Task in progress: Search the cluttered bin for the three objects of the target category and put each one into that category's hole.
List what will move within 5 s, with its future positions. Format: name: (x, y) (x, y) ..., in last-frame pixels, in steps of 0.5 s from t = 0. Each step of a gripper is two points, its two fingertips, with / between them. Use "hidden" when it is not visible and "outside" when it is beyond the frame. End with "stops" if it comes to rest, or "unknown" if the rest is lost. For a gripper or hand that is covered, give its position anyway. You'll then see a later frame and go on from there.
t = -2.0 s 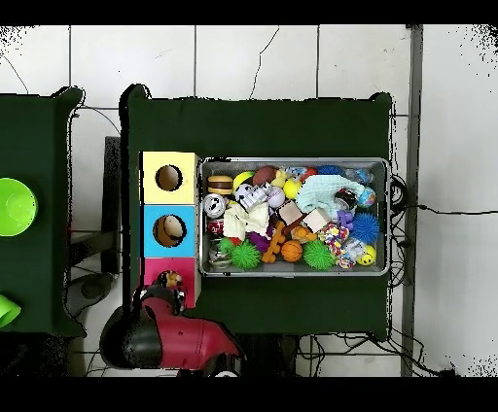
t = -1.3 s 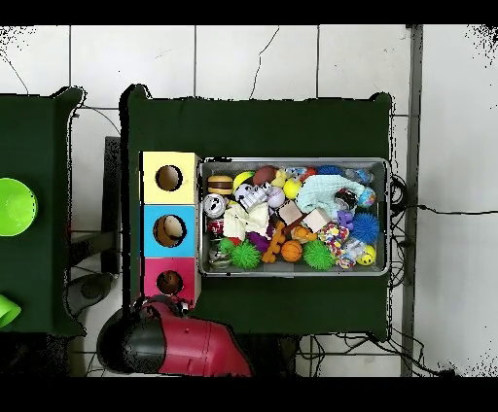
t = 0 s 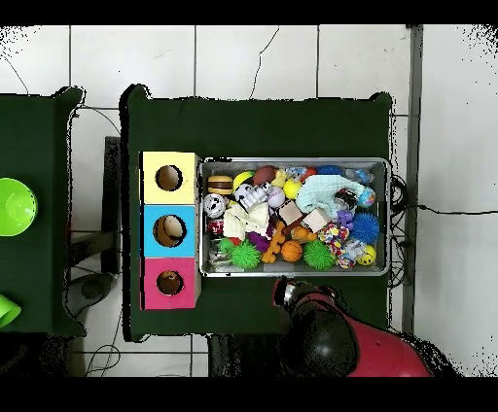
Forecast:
gripper: (294, 278)/(311, 281) (307, 249)/(325, 249) (299, 222)/(315, 220) (297, 199)/(312, 196) (278, 186)/(293, 181) (240, 166)/(255, 159) (249, 157)/(264, 151) (272, 163)/(287, 158) (282, 178)/(296, 174) (274, 184)/(287, 180) (263, 180)/(276, 175)

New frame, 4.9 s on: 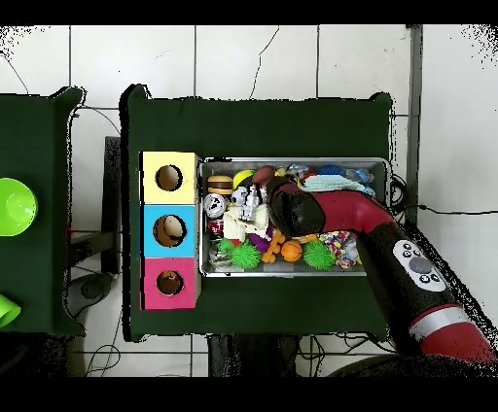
gripper: (263, 180)/(277, 176) (265, 174)/(278, 169) (264, 172)/(277, 166) (266, 173)/(279, 167) (281, 186)/(294, 179) (298, 196)/(312, 191) (299, 202)/(312, 198) (284, 197)/(298, 193) (275, 190)/(289, 185) (270, 190)/(284, 185) (271, 187)/(285, 183)

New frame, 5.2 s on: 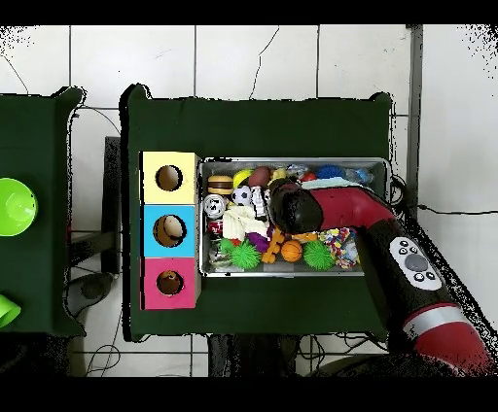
gripper: (270, 185)/(284, 180) (269, 180)/(282, 174) (277, 180)/(283, 177) (279, 180)/(279, 180) (282, 207)/(282, 207) (278, 201)/(295, 196) (270, 182)/(286, 177) (263, 194)/(278, 189) (258, 205)/(272, 199) (267, 197)/(281, 191) (281, 185)/(296, 180)

